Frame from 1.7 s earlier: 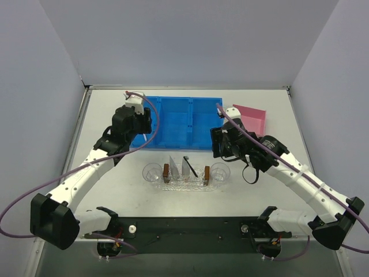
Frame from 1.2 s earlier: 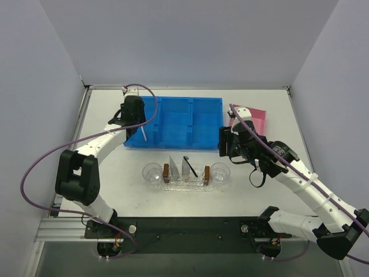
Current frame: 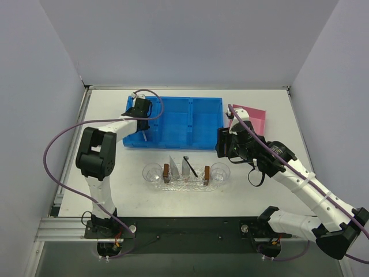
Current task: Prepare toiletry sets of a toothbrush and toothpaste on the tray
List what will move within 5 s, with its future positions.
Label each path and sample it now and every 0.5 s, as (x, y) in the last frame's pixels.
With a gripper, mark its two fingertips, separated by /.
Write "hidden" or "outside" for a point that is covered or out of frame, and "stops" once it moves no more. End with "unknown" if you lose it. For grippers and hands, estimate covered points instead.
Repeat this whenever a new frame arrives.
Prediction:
white toothbrush: (142, 129) (143, 129) (143, 129) (142, 126) (146, 115) (160, 103) (179, 120) (195, 133) stops
robot's left gripper: (138, 127)/(142, 127) (141, 129)/(145, 129) (143, 129)/(144, 129) (141, 129)/(141, 129) (143, 116)/(143, 116) (163, 117)/(164, 118) (184, 136)/(184, 136) (187, 140)/(187, 140) stops
robot's right gripper: (217, 147)/(227, 145) (217, 147)/(227, 145) (217, 147)/(227, 145) (217, 147)/(227, 145) (217, 146)/(228, 144) (210, 134)/(223, 129) (202, 128)/(215, 123) (197, 125)/(208, 122) (197, 126)/(204, 124) stops

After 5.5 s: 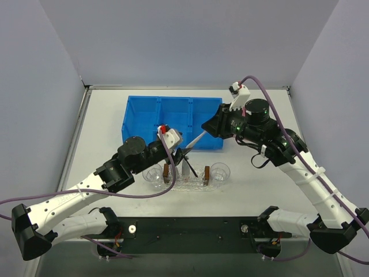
white toothbrush: (200, 136) (221, 142) (209, 159) hidden hidden hidden hidden hidden hidden hidden hidden
robot's left gripper: (181, 133)/(192, 148) (153, 116)/(168, 122) (148, 119)/(164, 123) stops
robot's right gripper: (203, 125)/(206, 124) (221, 132)/(224, 131) (206, 150)/(209, 148) (190, 157)/(193, 155) (184, 164)/(186, 162) (182, 166)/(184, 164) stops

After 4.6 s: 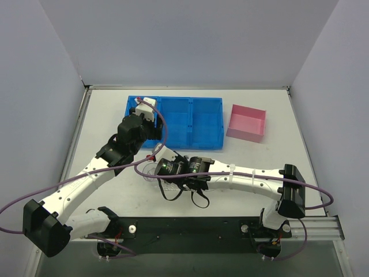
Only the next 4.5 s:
robot's left gripper: (146, 119)/(163, 123) (146, 119)/(163, 123) (146, 119)/(163, 123) (146, 119)/(163, 123) (146, 119)/(163, 123) (146, 119)/(163, 123) (146, 119)/(163, 123) (141, 116)/(158, 119) (131, 116)/(149, 115) (128, 111)/(148, 113)
robot's right gripper: (183, 168)/(185, 166) (183, 168)/(185, 166) (183, 169)/(185, 166) (182, 169)/(185, 166) (182, 170)/(186, 165) (181, 171)/(186, 165) (179, 172)/(183, 168) (182, 164)/(189, 157) (209, 142)/(220, 139) (234, 132)/(246, 132)

